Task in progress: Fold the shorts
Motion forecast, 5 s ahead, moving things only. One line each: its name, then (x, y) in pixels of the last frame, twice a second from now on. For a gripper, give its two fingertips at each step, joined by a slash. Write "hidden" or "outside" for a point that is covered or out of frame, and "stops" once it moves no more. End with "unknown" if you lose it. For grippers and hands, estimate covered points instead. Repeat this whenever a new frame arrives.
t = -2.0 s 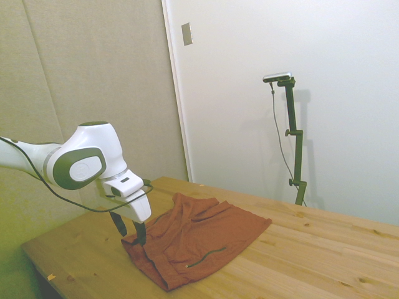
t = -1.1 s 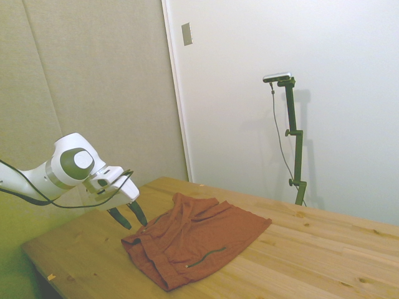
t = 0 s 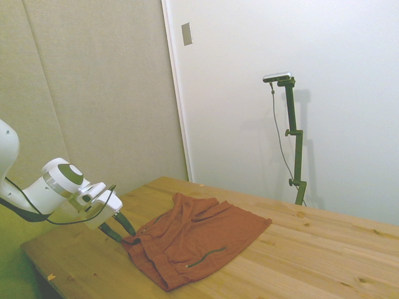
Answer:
gripper: (133, 233)/(122, 240) (139, 235)/(128, 241) (133, 239)/(126, 243) (127, 244)/(125, 245) (116, 249)/(116, 249) (107, 240)/(107, 240) (131, 223)/(131, 223) (160, 250)/(160, 250) (173, 275)/(173, 275) (176, 261)/(170, 254) (159, 232)/(146, 233)

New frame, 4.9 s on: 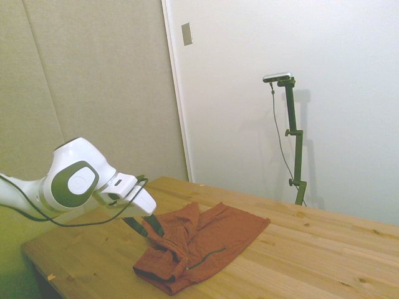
gripper: (163, 236)/(150, 234) (148, 225)/(134, 230) (146, 220)/(133, 226) (153, 218)/(141, 228) (153, 216)/(142, 227) (166, 217)/(155, 227) (165, 215)/(154, 223) (163, 216)/(153, 223) (160, 220)/(155, 224) (161, 224)/(160, 224) (171, 216)/(171, 217)

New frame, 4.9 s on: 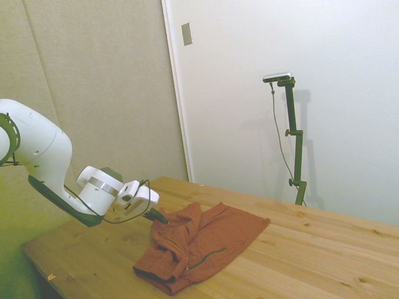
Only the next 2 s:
gripper: (167, 220)/(167, 220) (190, 200)/(190, 200) (225, 192)/(225, 192) (254, 200)/(254, 200) (265, 203)/(263, 203)

